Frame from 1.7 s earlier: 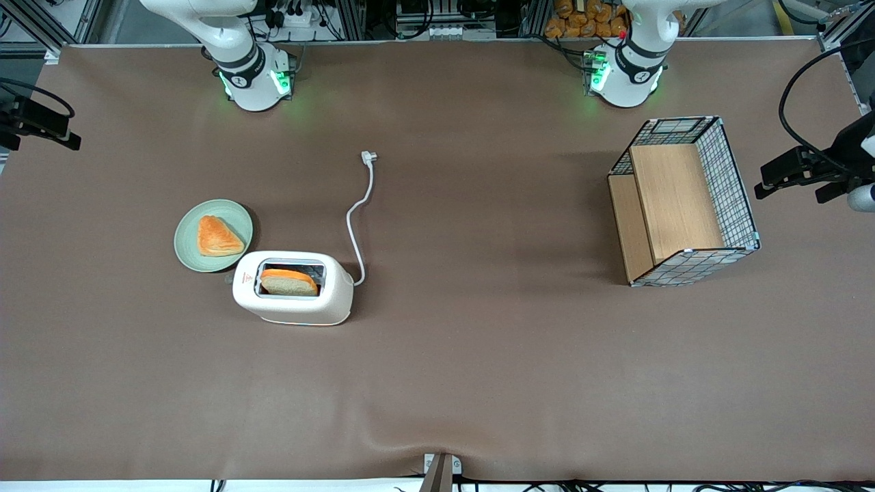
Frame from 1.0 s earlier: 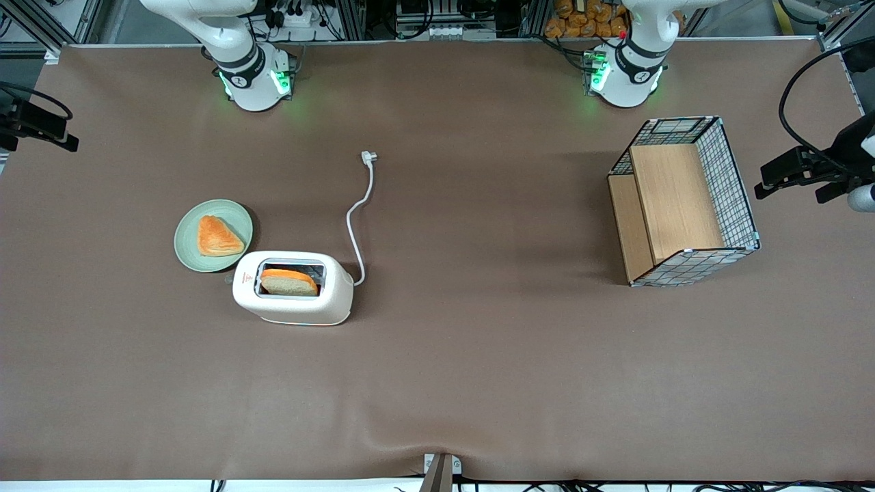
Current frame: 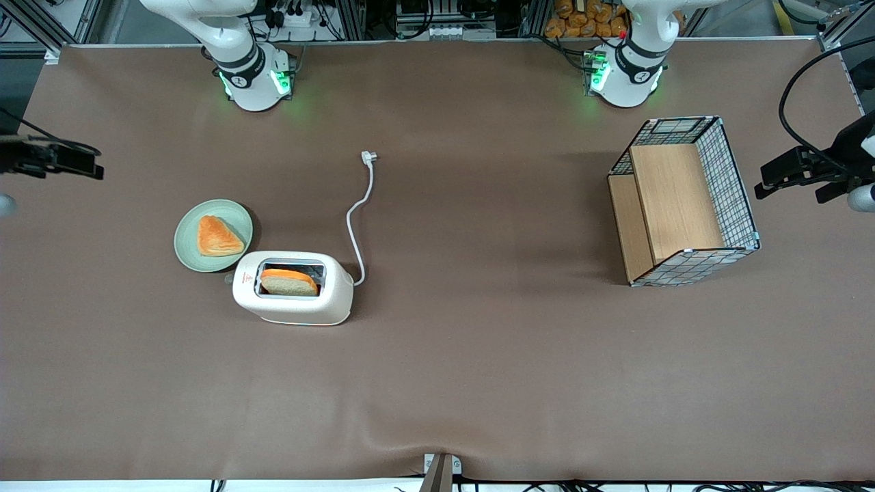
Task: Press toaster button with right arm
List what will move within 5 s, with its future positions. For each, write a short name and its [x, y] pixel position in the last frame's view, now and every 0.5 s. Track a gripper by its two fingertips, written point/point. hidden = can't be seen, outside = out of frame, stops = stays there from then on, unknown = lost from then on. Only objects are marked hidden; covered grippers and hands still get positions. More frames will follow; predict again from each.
gripper: [49, 173]/[101, 174] [90, 192]/[139, 189] [151, 236]/[177, 230] [188, 253]/[197, 249] [213, 259]/[213, 259] [226, 263]/[226, 263] [227, 269]/[227, 269] [234, 273]/[234, 273] [234, 275]/[234, 275] [236, 277]/[236, 277] [240, 279]/[240, 279]

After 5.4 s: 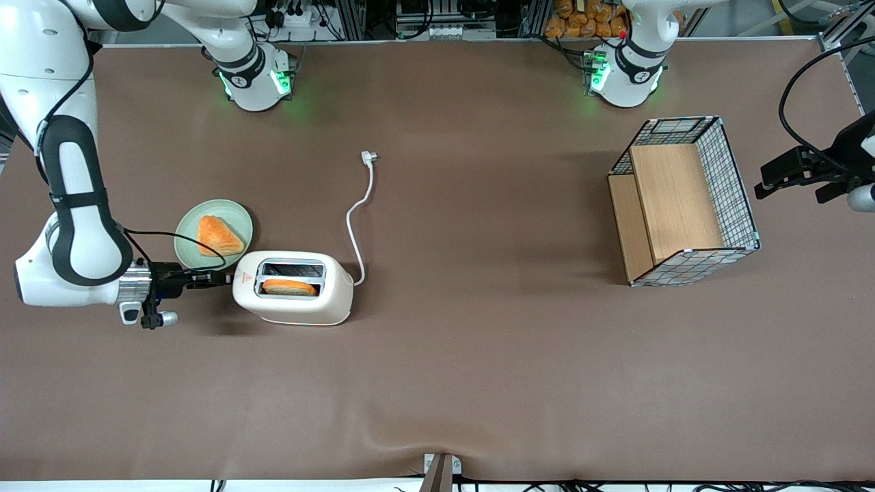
gripper: [240, 279]/[241, 279] [240, 281]/[240, 281] [240, 281]/[240, 281] [226, 286]/[228, 286] [154, 278]/[178, 271] [87, 251]/[130, 240] [46, 205]/[96, 196] [40, 161]/[92, 160] [37, 160]/[91, 159] [25, 154]/[80, 155] [28, 149]/[83, 152]

